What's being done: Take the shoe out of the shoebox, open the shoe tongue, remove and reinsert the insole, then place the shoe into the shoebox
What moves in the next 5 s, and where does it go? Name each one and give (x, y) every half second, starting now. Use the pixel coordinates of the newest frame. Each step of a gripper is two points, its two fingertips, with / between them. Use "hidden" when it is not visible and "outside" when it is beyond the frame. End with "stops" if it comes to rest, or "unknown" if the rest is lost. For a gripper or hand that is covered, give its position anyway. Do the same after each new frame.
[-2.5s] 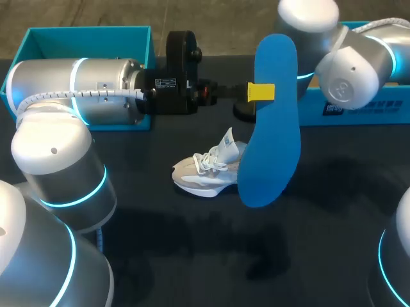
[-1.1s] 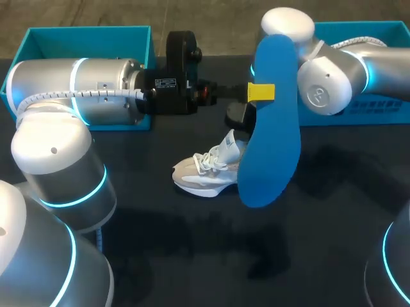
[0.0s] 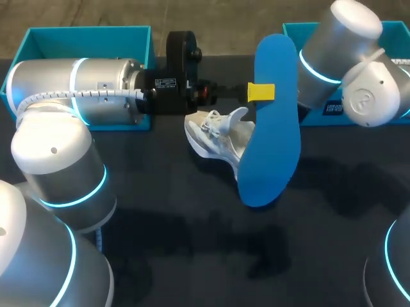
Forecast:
white sneaker: (231, 145) (235, 143) (240, 144) (239, 151) (234, 156) (229, 162) stops
robot's right gripper: (256, 153)/(257, 153) (258, 153)/(259, 153) (262, 162)/(263, 162) (253, 169)/(254, 169) (249, 173)/(250, 173) (244, 176)/(246, 177) (238, 177)/(247, 179) (226, 154)/(253, 163) (241, 132)/(260, 144) (255, 125)/(263, 139) (262, 114)/(270, 134)

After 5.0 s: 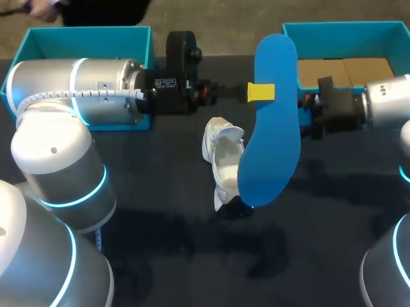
blue and black insole: (272, 125) (261, 114) (252, 107) (250, 111) (247, 114) (248, 112) (248, 109) (253, 110) (259, 112) (259, 113) (257, 118)
robot's left gripper: (275, 91)/(275, 91) (262, 91)/(262, 92) (250, 93)/(250, 95) (247, 99)/(247, 100) (241, 111)/(241, 113) (237, 106)/(237, 108) (238, 112)/(238, 113) (248, 122)/(248, 123) (256, 125)/(256, 126) (258, 127)/(258, 127) (255, 124)/(246, 136)
robot's right gripper: (262, 114)/(270, 134) (277, 99)/(281, 123) (279, 98)/(282, 122) (281, 91)/(283, 119) (286, 82)/(286, 114) (286, 85)/(286, 117) (279, 82)/(279, 114) (272, 83)/(271, 115) (268, 91)/(268, 106) (266, 99)/(266, 101) (264, 106)/(264, 107)

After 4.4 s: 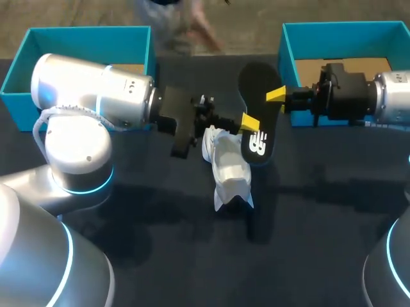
blue and black insole: (259, 112) (258, 117) (253, 124) (246, 127) (240, 129) (236, 127) (235, 125) (238, 123) (247, 121) stops
robot's left gripper: (258, 127)/(258, 128) (258, 127)/(251, 136) (248, 107)/(224, 132) (249, 93)/(215, 116) (245, 85)/(205, 98) (248, 77)/(206, 84) (255, 78)/(212, 81) (258, 72)/(215, 80) (244, 73)/(207, 89) (231, 80)/(202, 105) (227, 85)/(211, 114)
robot's right gripper: (266, 99)/(266, 101) (265, 104)/(265, 105) (260, 110)/(260, 111) (252, 112)/(252, 113) (247, 114)/(247, 115) (242, 113)/(242, 114) (240, 111)/(240, 112) (241, 110)/(242, 112) (255, 107)/(255, 108) (259, 106)/(259, 108) (262, 105)/(262, 106)

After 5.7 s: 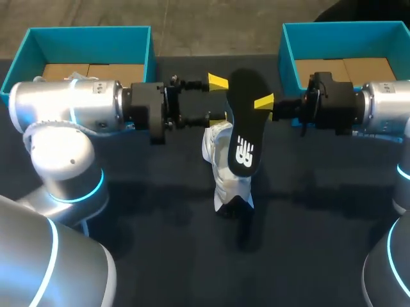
blue and black insole: (247, 120) (241, 123) (238, 126) (237, 130) (233, 143) (228, 155) (226, 155) (215, 159) (210, 167) (207, 169) (208, 170)
robot's left gripper: (227, 86)/(226, 115) (239, 93)/(239, 110) (243, 100)/(243, 104) (243, 106)/(243, 108) (240, 122)/(240, 124) (236, 134)/(236, 136) (236, 135)/(236, 138) (227, 143)/(227, 146) (220, 152)/(220, 154) (217, 156)/(217, 158) (217, 157)/(217, 159)
robot's right gripper: (255, 106)/(255, 108) (246, 110)/(246, 111) (245, 110)/(245, 111) (248, 109)/(248, 117) (261, 105)/(267, 120) (266, 110)/(274, 117) (265, 118)/(275, 119) (269, 136)/(280, 120) (274, 140)/(282, 118) (274, 144)/(280, 119) (278, 165)/(279, 136)

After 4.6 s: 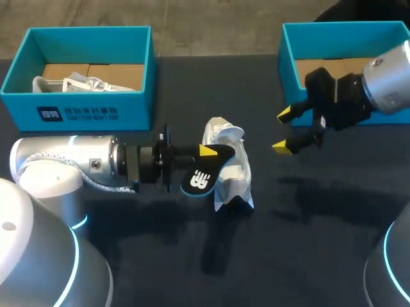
blue and black insole: (207, 169) (208, 171) (211, 170) (215, 170) (221, 174) (225, 175) (227, 174) (228, 172) (229, 172) stops
robot's left gripper: (217, 155)/(217, 157) (217, 158)/(217, 160) (218, 160)/(218, 162) (224, 160)/(224, 162) (228, 163)/(229, 165) (232, 164)/(232, 166) (232, 166)/(232, 168) (232, 166)/(232, 168) (232, 165)/(232, 167) (232, 164)/(232, 166) (235, 158)/(235, 167)
robot's right gripper: (275, 148)/(280, 122) (276, 167)/(278, 138) (271, 175)/(273, 147) (274, 178)/(276, 150) (275, 181)/(275, 150) (272, 179)/(269, 149) (270, 179)/(267, 149) (270, 181)/(267, 152) (270, 184)/(268, 155) stops

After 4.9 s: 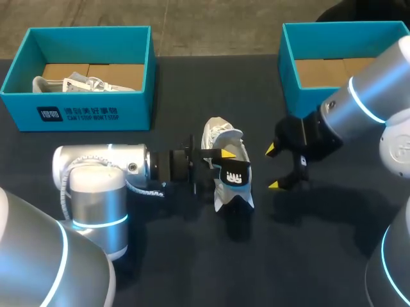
blue and black insole: (232, 172) (231, 170) (231, 168) (230, 166) (231, 168) (231, 164) (232, 160) stops
robot's left gripper: (235, 158)/(235, 167) (232, 166)/(232, 168) (230, 164)/(230, 166) (229, 161)/(229, 165) (231, 158)/(230, 169) (231, 169)/(231, 171) (231, 166)/(231, 168) (232, 157)/(231, 169) (232, 168)/(232, 169) stops

